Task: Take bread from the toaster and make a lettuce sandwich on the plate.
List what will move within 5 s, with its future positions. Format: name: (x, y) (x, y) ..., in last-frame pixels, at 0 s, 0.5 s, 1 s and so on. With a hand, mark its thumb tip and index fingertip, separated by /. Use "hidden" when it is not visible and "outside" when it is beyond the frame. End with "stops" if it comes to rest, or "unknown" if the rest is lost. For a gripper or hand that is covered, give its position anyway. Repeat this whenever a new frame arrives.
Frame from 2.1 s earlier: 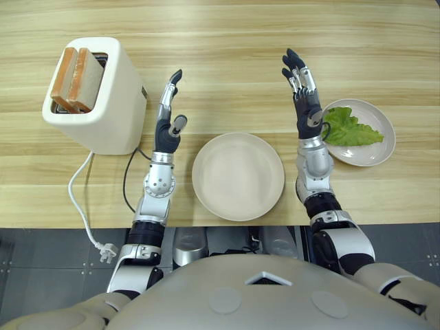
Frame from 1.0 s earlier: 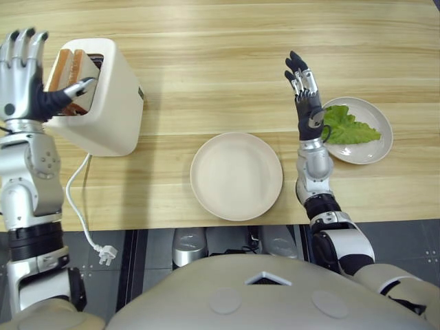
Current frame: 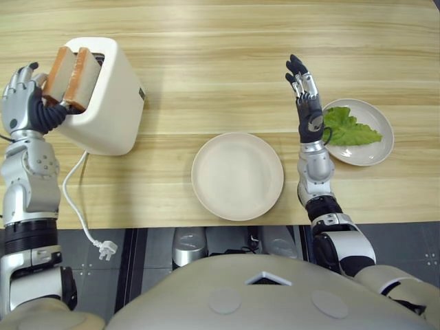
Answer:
white bread slice: (64, 78) (19, 27) (99, 65) (216, 151) (239, 168) (234, 163) (234, 163) (233, 163) (232, 162) (232, 161) (235, 161)
white bread slice: (82, 80) (84, 79) (85, 79) (81, 84) (80, 85) (80, 85) (79, 83) (81, 80) (79, 79) (97, 73) (186, 72)
green lettuce leaf: (349, 129) (349, 129) (348, 128) (344, 126) (343, 123) (329, 105) (268, 88) (223, 137) (229, 150) (234, 163) (237, 162)
large beige plate: (238, 177) (238, 177) (238, 177) (237, 177) (232, 173) (228, 167) (228, 167) (228, 167) (227, 166) (227, 166) (230, 165)
small glossy dish: (356, 133) (356, 133) (355, 132) (351, 129) (352, 126) (353, 122) (354, 122) (354, 122) (351, 121) (353, 121) (357, 122)
left robot hand: (70, 104)/(47, 77) outside outside (229, 159)/(227, 144) (232, 154)/(227, 133) (217, 128)/(206, 94) (165, 81)/(127, 17) (101, 79)/(47, 39) (93, 92)/(57, 72) (96, 83)/(79, 71) (172, 70)/(159, 54)
right robot hand: (319, 119)/(292, 56) (319, 118)/(296, 49) (333, 125)/(329, 61) (337, 142)/(350, 101) (346, 140)/(356, 109) (339, 120)/(341, 107) (274, 114)/(275, 96) (234, 148)/(228, 140) (241, 165)/(230, 150) (256, 171)/(234, 122) (301, 115)/(307, 33)

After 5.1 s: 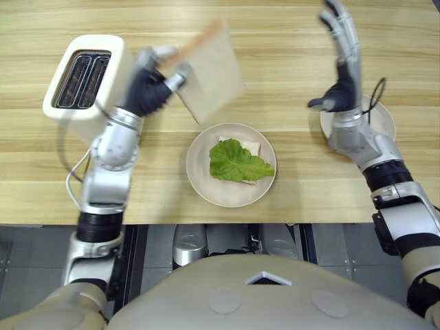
white bread slice: (236, 161) (236, 161) (236, 161) (236, 161) (237, 162) (236, 164) (257, 131) stops
white bread slice: (203, 72) (236, 135) (238, 156) (239, 151) (240, 151) (239, 154) (262, 119) (265, 116) (265, 116) (267, 118) (268, 118)
green lettuce leaf: (237, 162) (237, 162) (237, 162) (236, 164) (239, 164) (237, 166) (259, 131) (259, 129) (259, 129) stops
large beige plate: (231, 165) (231, 165) (231, 165) (231, 165) (232, 165) (232, 168) (254, 133) (254, 131) (254, 131) (256, 132) (257, 133)
left robot hand: (187, 67)/(175, 51) (225, 113)/(224, 101) (232, 135)/(230, 127) (231, 133)/(229, 124) (231, 124)/(229, 118) (188, 30)/(177, 3) (203, 78)/(205, 71) (211, 104)/(216, 95) (232, 167)/(241, 162) (234, 180)/(243, 175) (231, 184)/(238, 180)
right robot hand: (309, 104)/(321, 15) (286, 190)/(244, 124) (274, 211)/(228, 163) (263, 208)/(225, 172) (261, 203)/(226, 170) (256, 201)/(225, 170) (261, 134)/(255, 126) (275, 108)/(270, 101) (305, 143)/(303, 138) (300, 166)/(298, 162) (290, 185)/(285, 180)

